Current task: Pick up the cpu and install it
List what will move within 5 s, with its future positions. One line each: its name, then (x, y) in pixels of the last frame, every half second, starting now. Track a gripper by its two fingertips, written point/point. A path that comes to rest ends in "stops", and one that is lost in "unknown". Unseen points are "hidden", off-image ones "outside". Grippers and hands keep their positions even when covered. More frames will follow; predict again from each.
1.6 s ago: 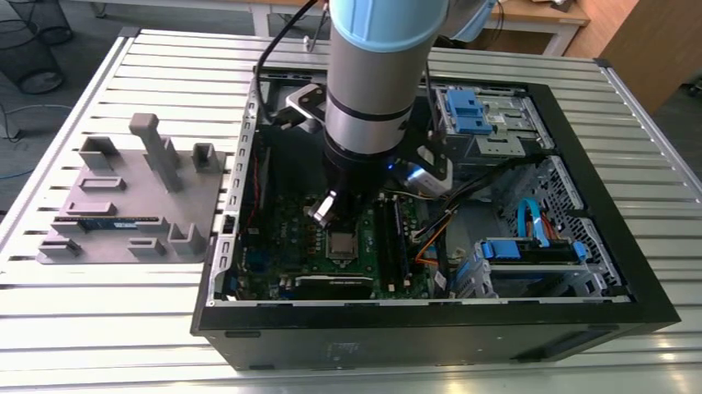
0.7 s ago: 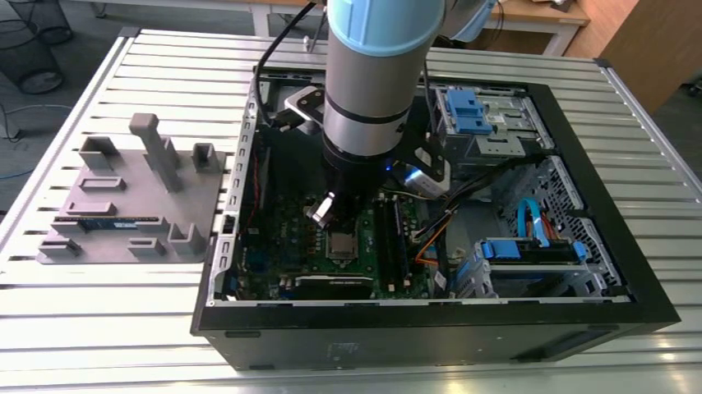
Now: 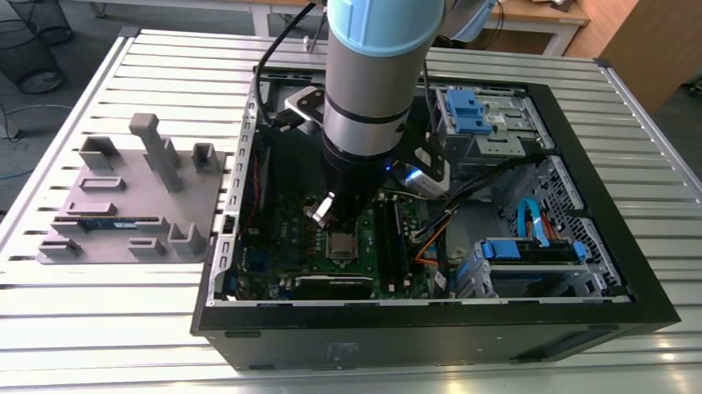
gripper: (350, 232)/(350, 232) (350, 232)/(350, 232) (351, 231)/(350, 231) (351, 227)/(351, 228) (351, 223)/(351, 223) (352, 218)/(351, 219) (351, 213)/(351, 213) (353, 212)/(353, 212) (358, 210)/(357, 210) (364, 208)/(364, 208) (366, 203)/(366, 203)

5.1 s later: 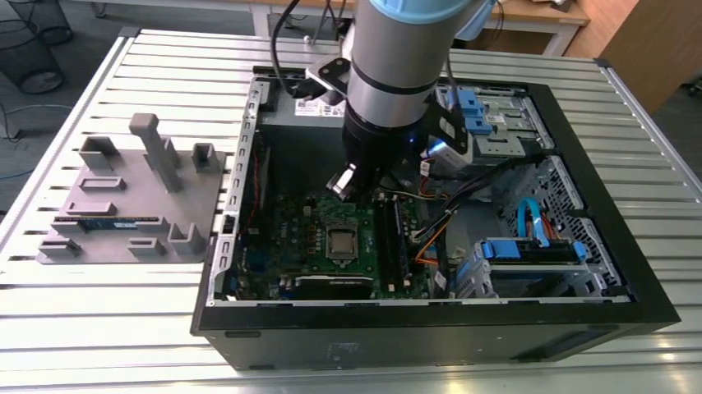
gripper: (366, 202)/(366, 202) (367, 201)/(366, 201) (367, 198)/(366, 198) (367, 196)/(366, 196) (367, 193)/(366, 193) (367, 188)/(366, 189) stops

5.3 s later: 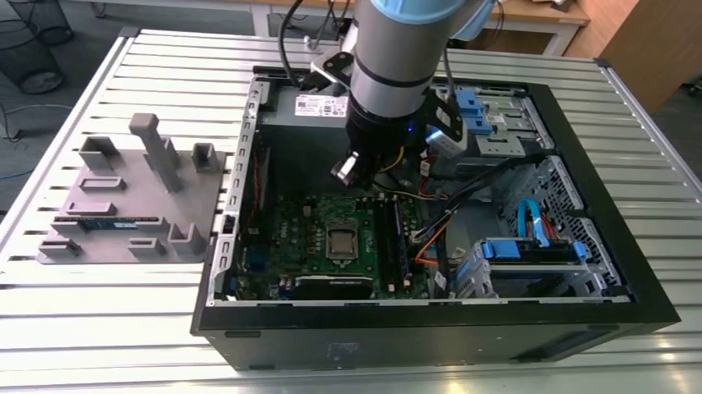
gripper: (367, 190)/(367, 190) (367, 193)/(367, 193) (367, 196)/(367, 196) (367, 199)/(367, 200) (366, 203)/(366, 203) (366, 205)/(366, 206) (366, 206)/(366, 206) (366, 208)/(366, 209) stops

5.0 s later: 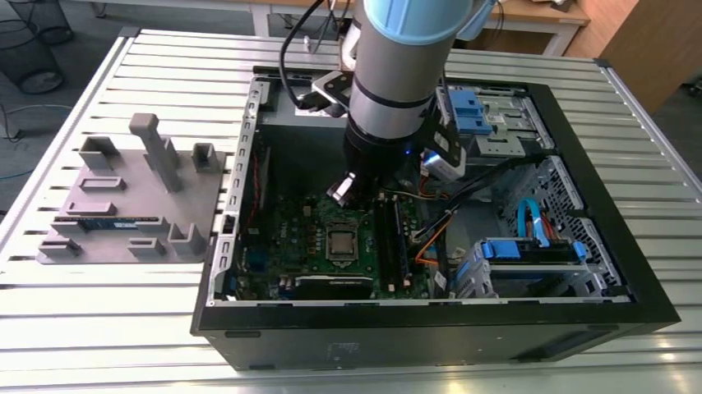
gripper: (365, 213)/(365, 213) (365, 214)/(364, 214) (364, 215)/(364, 216) (364, 218)/(364, 218) (364, 221)/(364, 222) (364, 223)/(363, 224) (364, 226)/(363, 226) stops

